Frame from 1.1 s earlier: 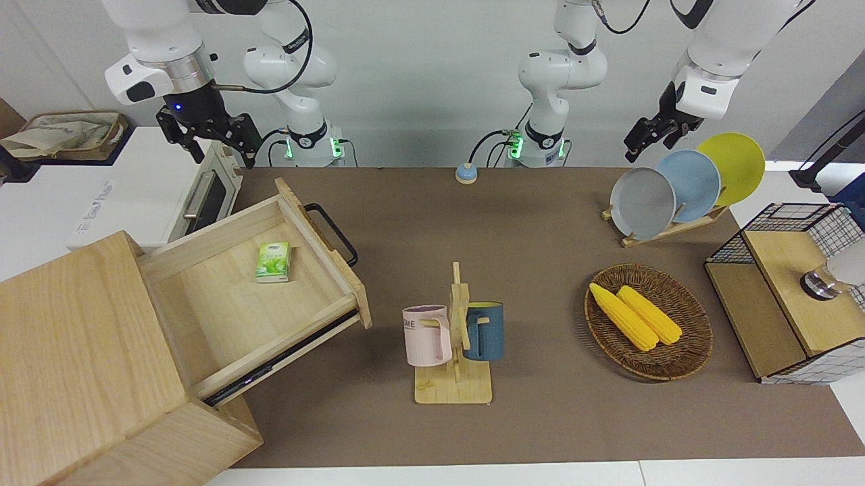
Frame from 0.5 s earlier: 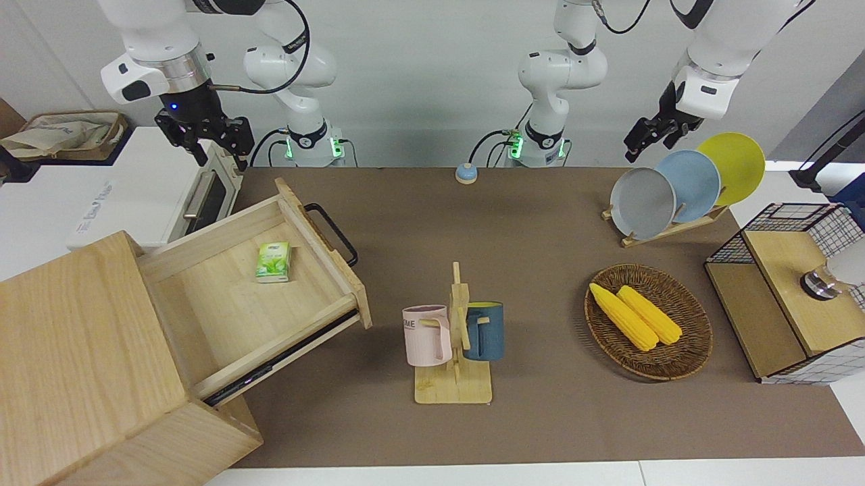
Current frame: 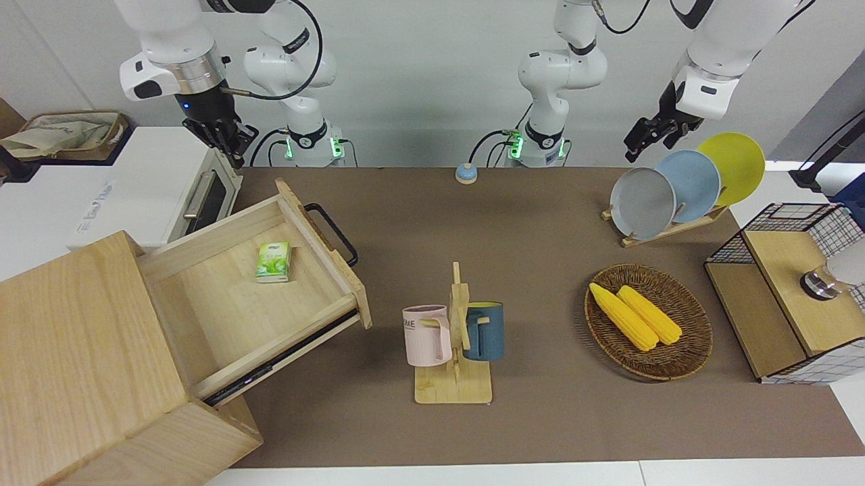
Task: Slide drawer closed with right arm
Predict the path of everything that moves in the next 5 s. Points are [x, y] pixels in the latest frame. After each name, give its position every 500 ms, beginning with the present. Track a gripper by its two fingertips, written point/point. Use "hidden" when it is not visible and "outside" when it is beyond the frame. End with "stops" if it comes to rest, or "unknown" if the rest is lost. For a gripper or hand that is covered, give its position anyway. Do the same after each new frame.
wooden drawer with black handle: [247, 293] [247, 293] [247, 293] [247, 293] [247, 293] [247, 293] [247, 293] [241, 296] [236, 299] [206, 315] [174, 331]
small green box: [273, 262] [273, 262] [273, 262] [273, 262] [273, 262] [273, 262] [273, 262] [266, 265] [262, 268] [231, 283] [198, 299]
left gripper: [220, 157]/[238, 167] [311, 144]/[307, 152] [350, 157]/[343, 167] [366, 189]/[359, 201] [366, 209]/[360, 221] [364, 224]/[360, 236] [357, 233]/[354, 246] [348, 239]/[346, 254] [344, 242]/[343, 257] [314, 255]/[313, 270] [282, 268]/[281, 282]

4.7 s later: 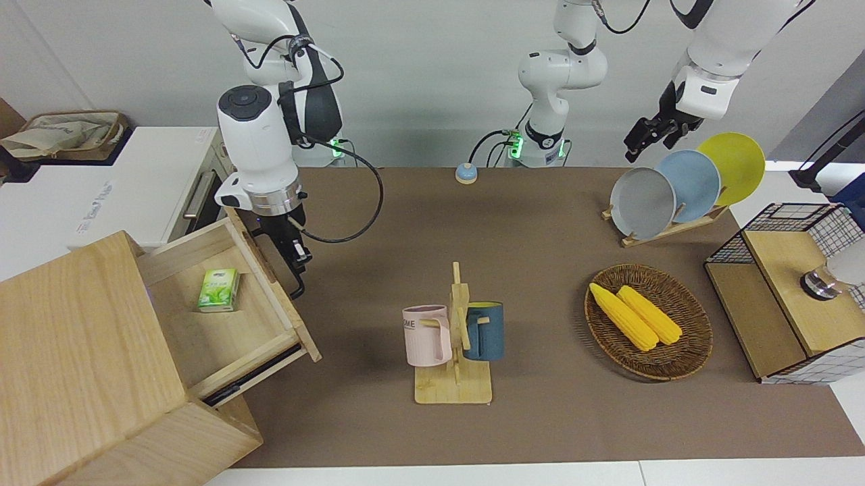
wooden drawer with black handle: [193, 321] [164, 336] [139, 349] [120, 359] [103, 368] stops
small green box: [218, 289] [189, 304] [164, 316] [154, 320] hidden hidden hidden hidden hidden hidden hidden
left gripper: [301, 261]/[300, 275] [273, 272]/[271, 286] [248, 280]/[247, 294] [228, 286]/[228, 299] [212, 291]/[212, 304] [205, 293]/[205, 306] [220, 290]/[220, 304] [241, 265]/[260, 278] [246, 226]/[293, 235] [239, 203]/[288, 210] [233, 180]/[282, 184]

